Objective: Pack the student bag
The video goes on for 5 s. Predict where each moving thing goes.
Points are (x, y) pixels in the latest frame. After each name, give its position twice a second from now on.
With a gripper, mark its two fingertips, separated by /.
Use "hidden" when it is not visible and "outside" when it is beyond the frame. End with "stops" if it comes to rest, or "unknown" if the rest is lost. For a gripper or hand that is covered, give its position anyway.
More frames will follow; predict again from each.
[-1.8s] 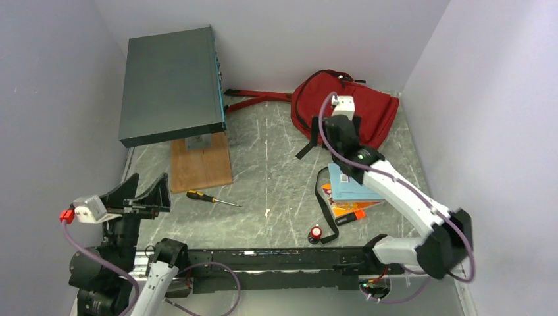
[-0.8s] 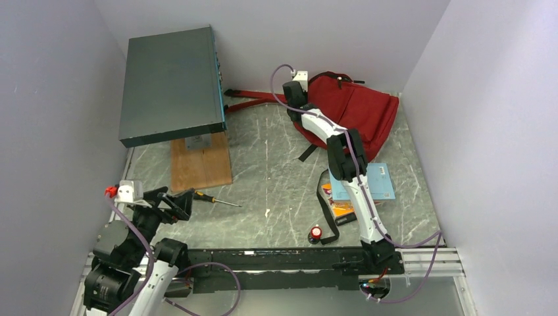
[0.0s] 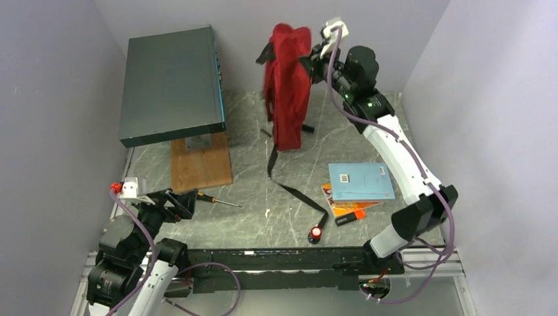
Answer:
red backpack: (287, 86) (264, 128) (250, 152) (253, 147) (255, 150) (256, 158) (257, 163) (259, 167) stops
robot's left gripper: (172, 189)/(196, 188) (200, 206)/(213, 196) (208, 206)/(217, 191) (208, 206)/(215, 190) (211, 206)/(216, 190) (211, 202)/(220, 185) (216, 204)/(225, 193) (216, 208)/(229, 197) (200, 190)/(213, 179) (213, 183)/(213, 183) (203, 186)/(218, 178)
robot's right gripper: (299, 58)/(299, 58) (282, 144)/(282, 143) (260, 156)/(260, 156) (271, 128)/(271, 128) (262, 176)/(262, 176) (256, 207)/(259, 189) (245, 213)/(253, 200) (250, 214)/(250, 214) (239, 201)/(248, 194) (224, 187)/(233, 180) (221, 187)/(227, 178)

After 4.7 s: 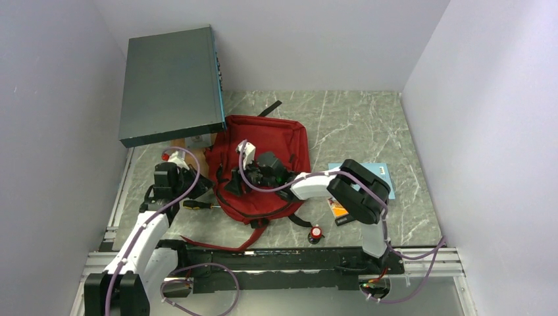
robot's left gripper: (214, 183)/(214, 183) (206, 186)/(218, 179) (214, 178)/(214, 178) (213, 176)/(215, 175) (213, 179)/(217, 176) (216, 177)/(216, 177) (209, 176)/(213, 173) (216, 195)/(223, 183) (231, 199)/(232, 197) (221, 189)/(221, 189) (215, 189)/(215, 189)
robot's right gripper: (223, 188)/(231, 180) (219, 186)/(225, 176) (216, 187)/(220, 177) (219, 183)/(219, 183) (221, 187)/(221, 187) (229, 201)/(229, 201) (256, 210)/(256, 210) (250, 206)/(250, 206) (250, 207)/(250, 207) (264, 204)/(264, 204) (288, 195)/(288, 195)

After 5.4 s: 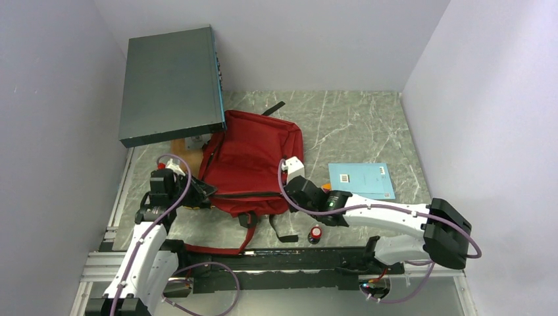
robot's left gripper: (215, 189)/(215, 189) (219, 202)/(228, 188) (245, 210)/(251, 192) (241, 199)/(241, 199) (238, 201)/(238, 201) (237, 202)/(237, 202) (240, 204)/(240, 204) (239, 209)/(243, 205) (225, 192)/(238, 192) (247, 194)/(259, 196) (298, 182)/(313, 188)
robot's right gripper: (287, 195)/(287, 195) (280, 205)/(280, 205) (275, 208)/(275, 208) (283, 195)/(283, 195) (295, 185)/(295, 185) (299, 182)/(300, 182) (274, 204)/(288, 186) (263, 185)/(263, 184) (265, 185)/(270, 179) (311, 174)/(336, 171) (373, 167)/(393, 184)

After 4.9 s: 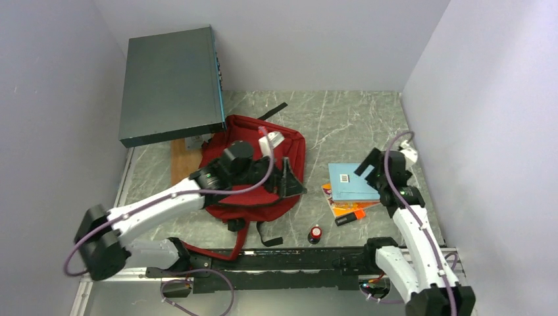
light blue book: (361, 182) (361, 182) (361, 182) (361, 182) (361, 182) (359, 181) (358, 181) (356, 180) (354, 180) (353, 178) (336, 166)
robot's left gripper: (292, 183)/(306, 190) (319, 183)/(335, 183) (325, 184)/(337, 182) (325, 184)/(337, 181) (326, 183)/(338, 181) (326, 186)/(337, 184) (326, 186)/(337, 183) (329, 186)/(337, 183) (327, 186)/(329, 185) (328, 179)/(329, 179) (315, 164)/(316, 163)
robot's right gripper: (361, 167)/(382, 182) (383, 163)/(401, 181) (377, 163)/(392, 176) (369, 162)/(385, 176) (376, 166)/(394, 181) (370, 161)/(386, 175) (370, 165)/(387, 179) (371, 168)/(389, 182) (368, 171)/(385, 182) (354, 164)/(377, 172) (321, 173)/(345, 170)

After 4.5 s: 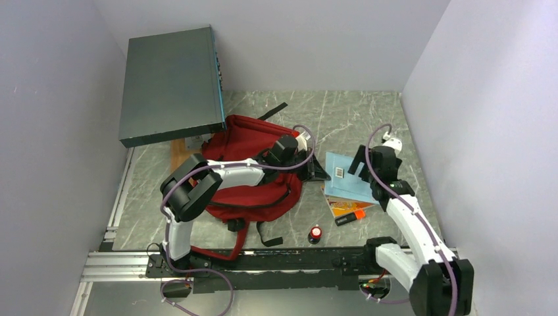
light blue book: (354, 179) (337, 167) (325, 158) (319, 153) (306, 151) (285, 157) (263, 163) (250, 169) (234, 172) (213, 181) (191, 192)
robot's left gripper: (328, 179)/(329, 179) (316, 165)/(316, 165) (306, 158)/(307, 157) (303, 154)/(303, 153) (295, 151)/(305, 143) (260, 159)/(264, 168) (230, 186)/(237, 185) (224, 196)/(227, 186) (224, 189)/(225, 185) (214, 189)/(214, 187) (188, 203)/(188, 201)
robot's right gripper: (355, 164)/(378, 173) (322, 172)/(347, 169) (320, 178)/(341, 169) (317, 166)/(324, 162) (327, 157)/(329, 156) (312, 147)/(313, 146) (283, 165)/(284, 165) (273, 170)/(273, 171) (252, 177)/(252, 178) (248, 178)/(249, 182) (256, 181)/(268, 179)

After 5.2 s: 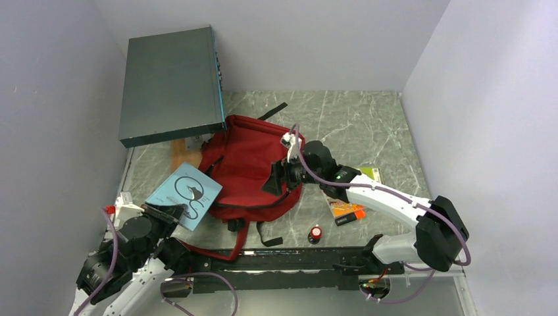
red backpack: (252, 168) (252, 168) (252, 168) (256, 167) (264, 165) (265, 167) (264, 167) (266, 168) (273, 168) (269, 168) (268, 168)
light blue book: (184, 196) (180, 198) (177, 200) (187, 196) (209, 189) (217, 191) (216, 197) (223, 192) (223, 183) (231, 190) (238, 189)
robot's left gripper: (184, 206)/(185, 205) (179, 208)/(180, 207) (177, 210)/(178, 208) (179, 207)/(180, 206) (206, 197)/(208, 195) (213, 200)/(215, 198) (212, 206)/(214, 205) (223, 199)/(224, 198) (219, 189)/(221, 188) (224, 198)/(225, 197) (233, 195)/(233, 193)
robot's right gripper: (261, 189)/(276, 179) (259, 215)/(268, 193) (249, 206)/(256, 190) (265, 179)/(265, 179) (277, 179)/(277, 179) (259, 193)/(268, 184) (255, 186)/(257, 184) (270, 184)/(270, 184) (260, 169)/(260, 169) (259, 150)/(259, 150) (258, 150)/(258, 150)

